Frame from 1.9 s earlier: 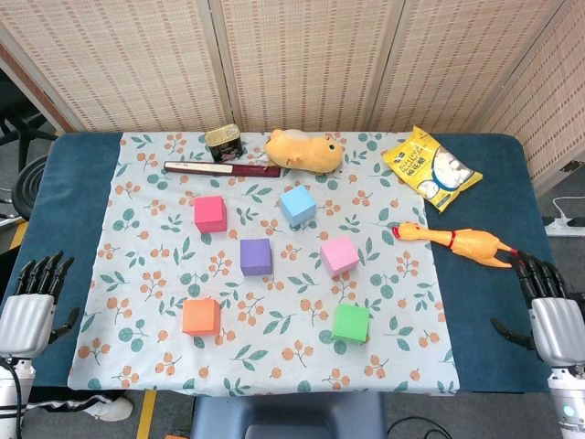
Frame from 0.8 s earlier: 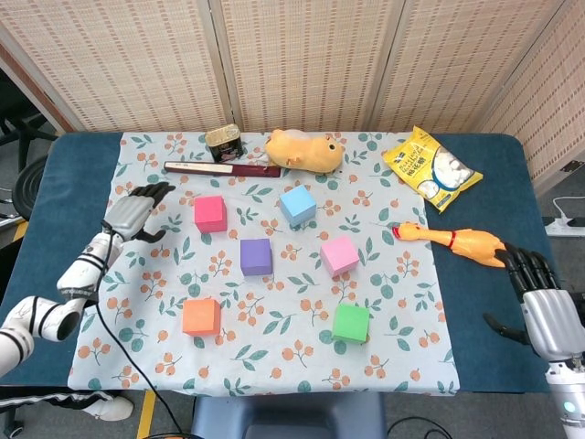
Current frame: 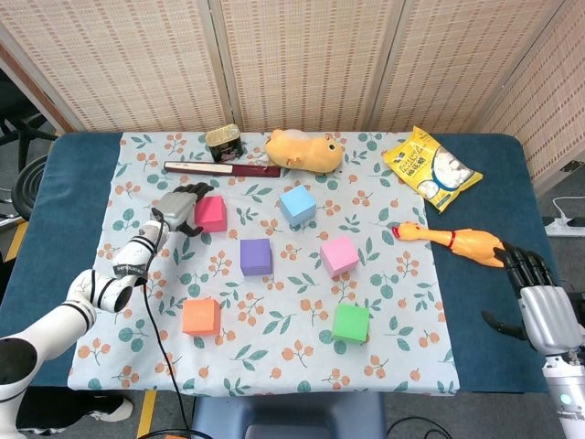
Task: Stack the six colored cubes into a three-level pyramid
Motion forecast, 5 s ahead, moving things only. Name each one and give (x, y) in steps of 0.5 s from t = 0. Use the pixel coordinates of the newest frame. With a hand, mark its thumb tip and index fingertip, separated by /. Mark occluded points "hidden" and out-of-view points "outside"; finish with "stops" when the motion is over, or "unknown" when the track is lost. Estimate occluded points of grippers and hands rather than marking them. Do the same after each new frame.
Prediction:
red cube: (210, 214) (207, 209) (196, 219) (209, 259) (223, 256) (226, 254) stops
left robot hand: (202, 229)/(214, 187) (202, 223)/(210, 187) (191, 235)/(201, 198) (203, 273)/(220, 241) (218, 270)/(234, 236) (222, 267)/(237, 234) (225, 266)/(240, 233) (226, 268)/(241, 235) (227, 268)/(244, 232) stops
right robot hand: (483, 313)/(495, 248) (478, 313)/(487, 248) (471, 311)/(478, 247) (472, 313)/(480, 248) (482, 317)/(493, 252) (483, 317)/(494, 252) stops

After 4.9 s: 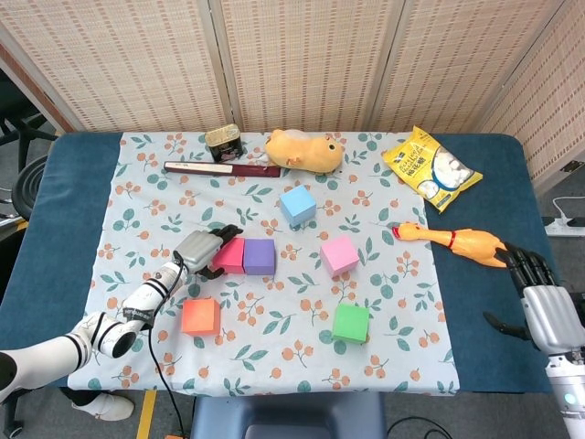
pink cube: (339, 256) (339, 256) (339, 256) (339, 256) (340, 257) (328, 253) (306, 250) (298, 253) (293, 256) stops
left robot hand: (223, 270)/(243, 230) (219, 266)/(239, 225) (155, 269)/(166, 222) (103, 274)/(106, 222) (101, 282)/(103, 230) (106, 278)/(109, 227) (109, 277)/(113, 226) (111, 278)/(116, 227) stops
right robot hand: (484, 313)/(495, 251) (485, 313)/(496, 249) (414, 291)/(404, 235) (355, 273)/(329, 224) (351, 270)/(329, 234) (337, 266)/(324, 233) (315, 263)/(303, 229) (305, 266)/(294, 232) (299, 269)/(289, 235) (295, 267)/(285, 231) (295, 267)/(285, 229)

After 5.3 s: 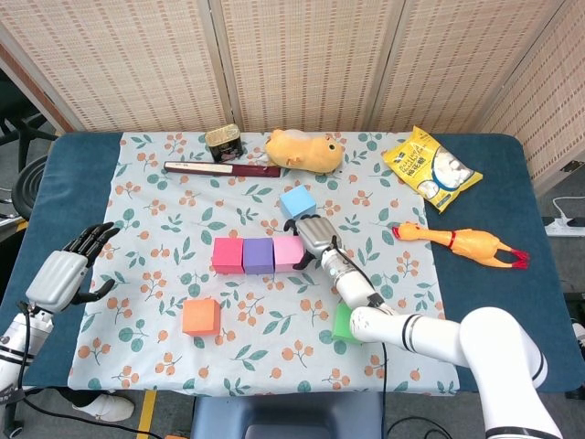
left robot hand: (113, 280)/(120, 229) (114, 281)/(121, 229) (115, 281)/(121, 230) (116, 282)/(122, 230) (117, 283)/(123, 232) (118, 284)/(124, 232) (117, 285)/(122, 234) (120, 288)/(128, 238) (146, 312)/(165, 264) (183, 332)/(210, 288) (199, 334)/(224, 292)
right robot hand: (293, 267)/(284, 229) (292, 267)/(283, 229) (293, 269)/(281, 218) (293, 270)/(280, 218) (304, 272)/(288, 217) (318, 279)/(302, 224) (308, 283)/(291, 229) (318, 278)/(301, 222) (365, 268)/(354, 207) (404, 277)/(399, 212) (416, 279)/(414, 214)

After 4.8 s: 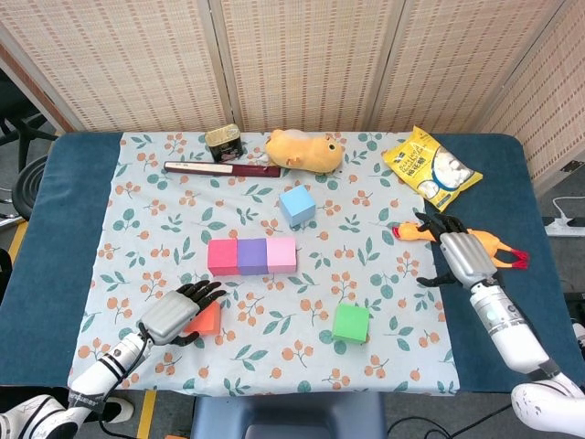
orange cube: (201, 317) (200, 317) (199, 314) (214, 266) (222, 246) (231, 245) stops
left robot hand: (198, 334)/(226, 292) (200, 334)/(222, 294) (200, 329)/(214, 299) (213, 281)/(229, 250) (221, 261)/(242, 230) (230, 259)/(254, 229) stops
right robot hand: (417, 279)/(415, 213) (415, 280)/(412, 215) (413, 280)/(411, 215) (419, 279)/(418, 213) (424, 278)/(426, 212) stops

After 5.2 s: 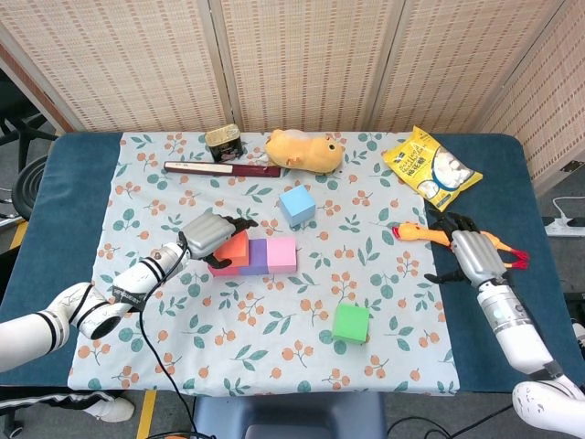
light blue cube: (298, 206) (298, 206) (298, 206) (298, 206) (298, 206) (298, 206) (298, 206) (297, 206) (301, 202) (308, 193) (314, 209)
left robot hand: (231, 262)/(258, 224) (231, 262)/(261, 221) (230, 264)/(260, 224) (227, 261)/(256, 220) (197, 243)/(215, 194) (150, 242)/(159, 189) (131, 254)/(139, 200) (125, 259)/(130, 203) (123, 261)/(127, 204) (122, 261)/(126, 204) (126, 265)/(133, 210)
right robot hand: (424, 275)/(429, 210) (425, 275)/(431, 210) (425, 275)/(431, 210) (426, 274)/(432, 210) (418, 267)/(420, 202) (372, 241)/(357, 181) (329, 225)/(301, 174) (312, 225)/(282, 180) (313, 219)/(287, 179) (319, 206)/(300, 172) (325, 220)/(307, 187)

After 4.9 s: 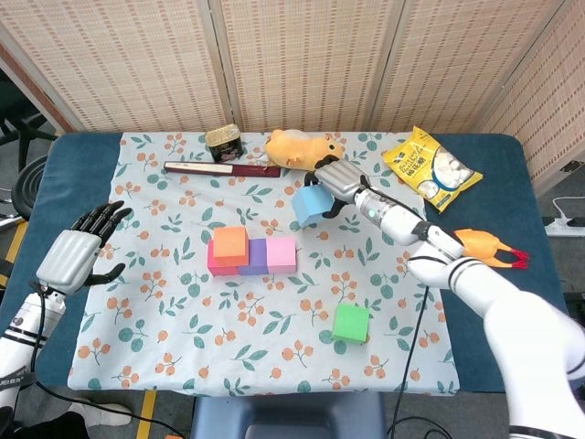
light blue cube: (313, 205) (320, 228) (288, 241) (279, 241) (276, 245) stops
left robot hand: (124, 264)/(132, 209) (131, 266)/(139, 213) (133, 267)/(141, 215) (132, 271)/(141, 219) (132, 271)/(140, 220) (132, 272)/(139, 220) (130, 271)/(138, 220) (129, 270)/(137, 219) stops
right robot hand: (324, 216)/(306, 183) (333, 238)/(312, 205) (301, 251)/(280, 218) (290, 254)/(269, 218) (285, 258)/(263, 217) (282, 256)/(259, 212) (280, 258)/(255, 208) (282, 259)/(253, 208) (286, 258)/(250, 213) (288, 258)/(254, 219) (288, 260)/(256, 224)

